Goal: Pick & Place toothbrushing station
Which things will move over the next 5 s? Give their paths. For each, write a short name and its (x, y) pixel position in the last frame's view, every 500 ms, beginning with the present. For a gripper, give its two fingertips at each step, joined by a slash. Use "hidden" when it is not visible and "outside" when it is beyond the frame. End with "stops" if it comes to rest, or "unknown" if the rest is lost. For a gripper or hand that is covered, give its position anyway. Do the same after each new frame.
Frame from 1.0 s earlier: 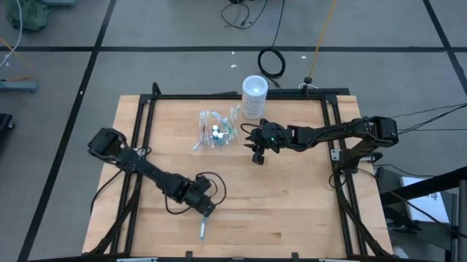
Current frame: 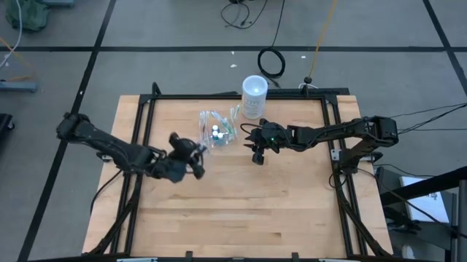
light blue toothbrush: (202, 151) (202, 143) (202, 135) (202, 128) stops
robot's left gripper: (205, 145)/(208, 148) (195, 115)/(198, 117) (205, 127)/(208, 129) (205, 129)/(209, 133) (202, 128)/(209, 136) (188, 126)/(195, 136) (194, 150)/(193, 163) (185, 148)/(183, 161) (183, 147)/(181, 159) stops
robot's right gripper: (244, 144)/(245, 140) (244, 144)/(245, 140) (244, 144)/(245, 140) (244, 144)/(245, 139) (244, 144)/(245, 140) (254, 145)/(255, 140) (281, 155)/(281, 149) (298, 170)/(296, 164) (297, 167)/(296, 161) (294, 160)/(293, 154) (292, 154)/(292, 148)

